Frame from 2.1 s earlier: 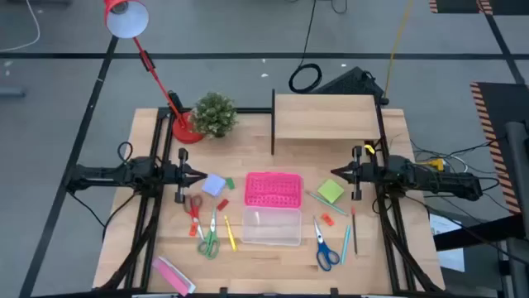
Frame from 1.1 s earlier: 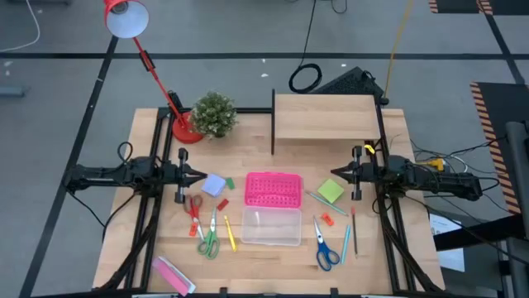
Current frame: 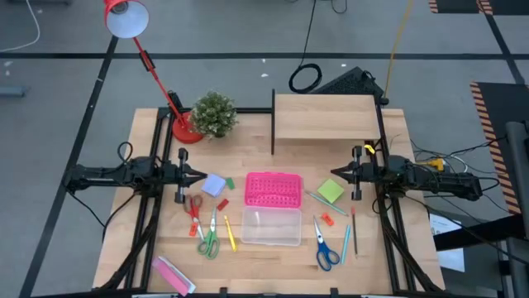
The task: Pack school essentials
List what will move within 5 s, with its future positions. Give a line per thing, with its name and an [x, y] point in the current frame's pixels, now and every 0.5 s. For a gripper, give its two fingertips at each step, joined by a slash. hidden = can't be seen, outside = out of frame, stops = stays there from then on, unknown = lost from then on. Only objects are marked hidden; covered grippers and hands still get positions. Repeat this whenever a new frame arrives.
robot's left gripper: [207, 176]/[207, 178] [207, 176]/[207, 178] [207, 176]/[207, 178] [207, 176]/[207, 177] [207, 176]/[207, 178] [207, 176]/[207, 178] [207, 176]/[207, 178] [207, 176]/[207, 178] [207, 176]/[207, 177] [207, 175]/[207, 176] [199, 164]/[199, 165]
robot's right gripper: [331, 172]/[331, 172] [331, 172]/[331, 172] [331, 172]/[331, 172] [331, 172]/[331, 172] [333, 170]/[333, 170] [338, 160]/[338, 160] [334, 148]/[334, 148] [331, 144]/[331, 144] [325, 145]/[325, 145] [323, 143]/[323, 143] [320, 156]/[320, 156]

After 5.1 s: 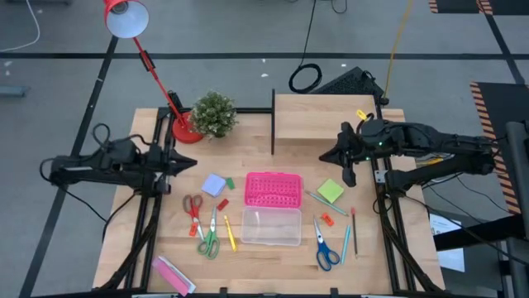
dark pencil with red eraser cap: [355, 232] [355, 232] [355, 232] [355, 232] [355, 232] [355, 232] [355, 232] [355, 232] [357, 233] [367, 234] [372, 235]
robot's left gripper: [198, 161]/[198, 163] [210, 171]/[210, 172] [231, 187]/[231, 189] stops
robot's right gripper: [319, 159]/[319, 159] [316, 170]/[316, 170] [317, 175]/[317, 175] [325, 195]/[325, 195] [332, 209]/[333, 204] [338, 213]/[339, 206] [339, 213]/[340, 206] [342, 212]/[342, 211] [344, 213]/[344, 213] [344, 214]/[344, 214] [339, 214]/[339, 211]

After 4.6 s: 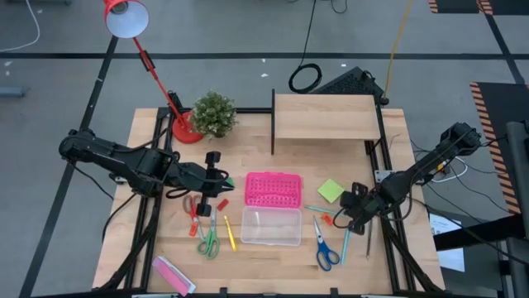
teal pen: [327, 211] [327, 211] [327, 211] [330, 213] [331, 214] [323, 216] [307, 215] [291, 212] [285, 214] [279, 215] [276, 215]
robot's right gripper: [345, 214]/[345, 214] [338, 215]/[339, 211] [338, 216]/[338, 212] [339, 215]/[339, 214] [339, 217]/[339, 216] [330, 222]/[330, 222] [316, 213]/[316, 213] [291, 216]/[291, 216] [281, 220]/[281, 219] [283, 217]/[283, 216] [282, 215]/[282, 214]

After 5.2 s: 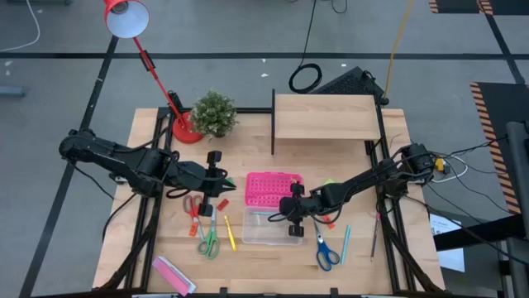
robot's right gripper: [282, 214]/[282, 211] [282, 217]/[282, 210] [296, 225]/[296, 217] [323, 229]/[326, 223] [322, 254]/[325, 248] [326, 256]/[332, 253] [339, 245]/[346, 244] stops

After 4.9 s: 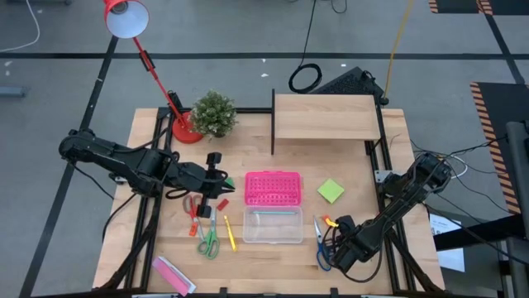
robot's right gripper: [344, 244]/[346, 244] [332, 246]/[334, 245] [307, 235]/[308, 233] [284, 219]/[285, 217] [279, 207]/[279, 205] [277, 211]/[277, 209] [275, 213]/[275, 211] [276, 215]/[276, 213] [276, 215]/[276, 212] [276, 217]/[276, 210] [284, 220]/[284, 213]

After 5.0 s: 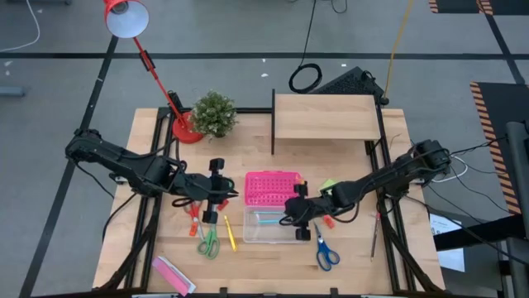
robot's left gripper: [238, 193]/[238, 195] [238, 194]/[238, 195] [233, 208]/[233, 209] [234, 207]/[234, 209] [236, 202]/[236, 204] [237, 199]/[237, 201] [237, 199]/[237, 201] [237, 199]/[237, 201] [237, 199]/[237, 201] [241, 199]/[241, 201] [242, 199]/[242, 200]
robot's right gripper: [284, 220]/[284, 213] [306, 221]/[309, 216] [339, 230]/[345, 228] [360, 238]/[366, 237] [375, 243]/[381, 241] [377, 241]/[379, 240] [368, 246]/[369, 246] [363, 245]/[365, 245] [356, 244]/[363, 242] stops

